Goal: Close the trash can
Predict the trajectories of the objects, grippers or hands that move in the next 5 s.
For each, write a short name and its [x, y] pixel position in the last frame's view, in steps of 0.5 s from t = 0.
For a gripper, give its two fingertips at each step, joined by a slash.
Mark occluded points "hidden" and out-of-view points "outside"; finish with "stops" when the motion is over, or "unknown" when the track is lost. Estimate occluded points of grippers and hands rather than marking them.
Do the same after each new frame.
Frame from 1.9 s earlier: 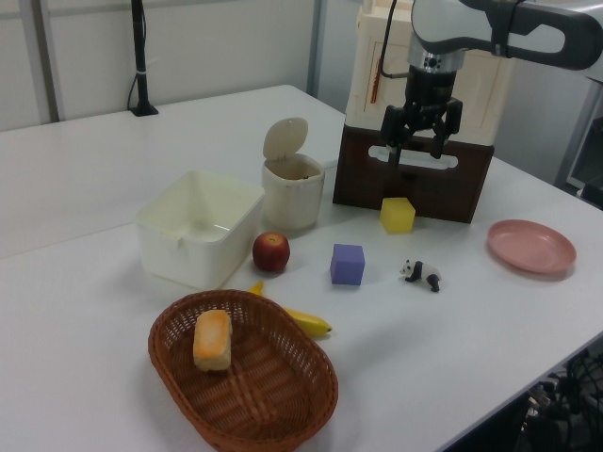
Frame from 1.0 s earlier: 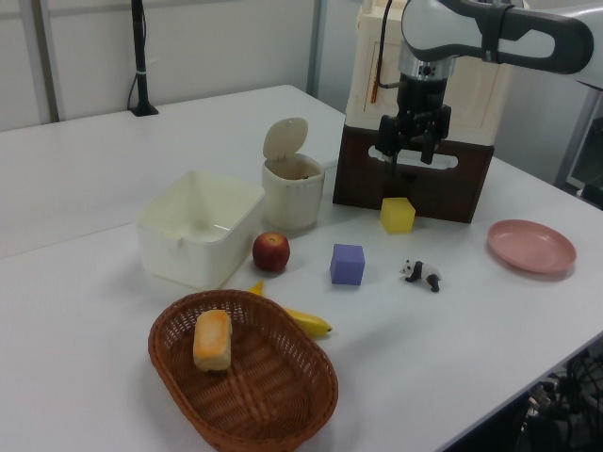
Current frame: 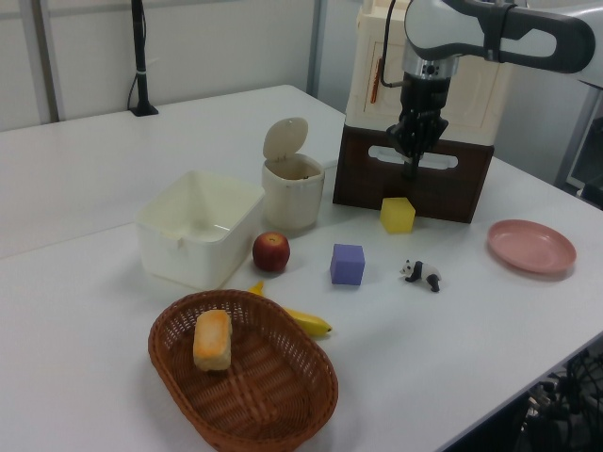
gripper: [409, 173]/[409, 173] [398, 160]/[398, 160] [374, 133]/[373, 133] [339, 104]/[338, 104] [328, 97]/[327, 97] [317, 92]/[316, 92] [297, 106]/[296, 106] [296, 107]/[295, 107] [296, 114]/[295, 114] [296, 123]/[295, 123] [296, 127]/[295, 127]

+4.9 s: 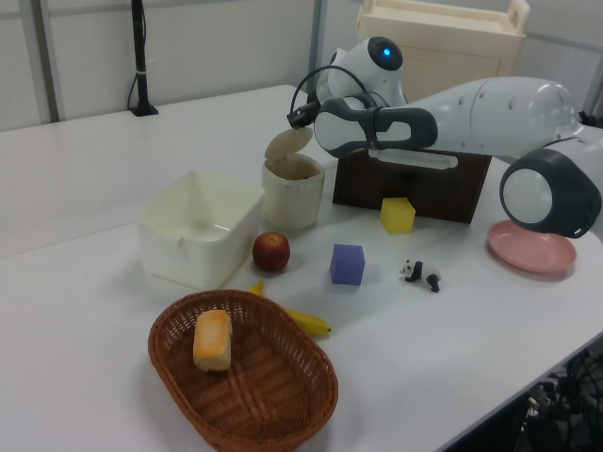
cream trash can lid: [288, 143] [290, 146] [292, 150] [293, 156] [294, 160] [294, 163] stops
gripper: [296, 126]/[295, 126] [296, 131]/[295, 131] [298, 137]/[297, 137] [300, 149]/[299, 149] [301, 154]/[300, 155] [304, 160]/[303, 160] [305, 166]/[304, 166] [305, 171]/[304, 171] [305, 163]/[304, 164] [331, 128]/[330, 128] [387, 149]/[383, 150]

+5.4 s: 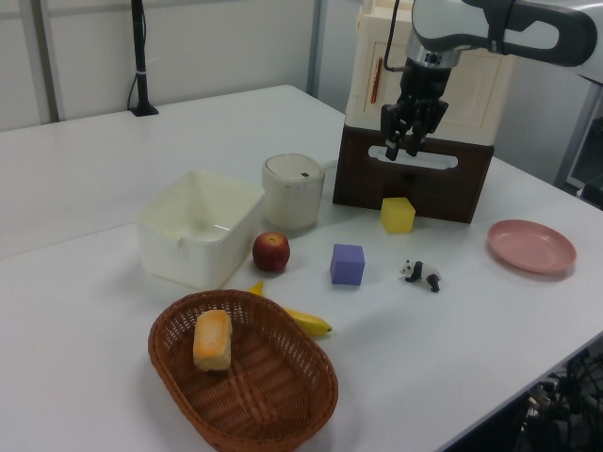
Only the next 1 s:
gripper: [410, 154]/[391, 158] [451, 136]/[415, 141] [445, 137]/[409, 142]

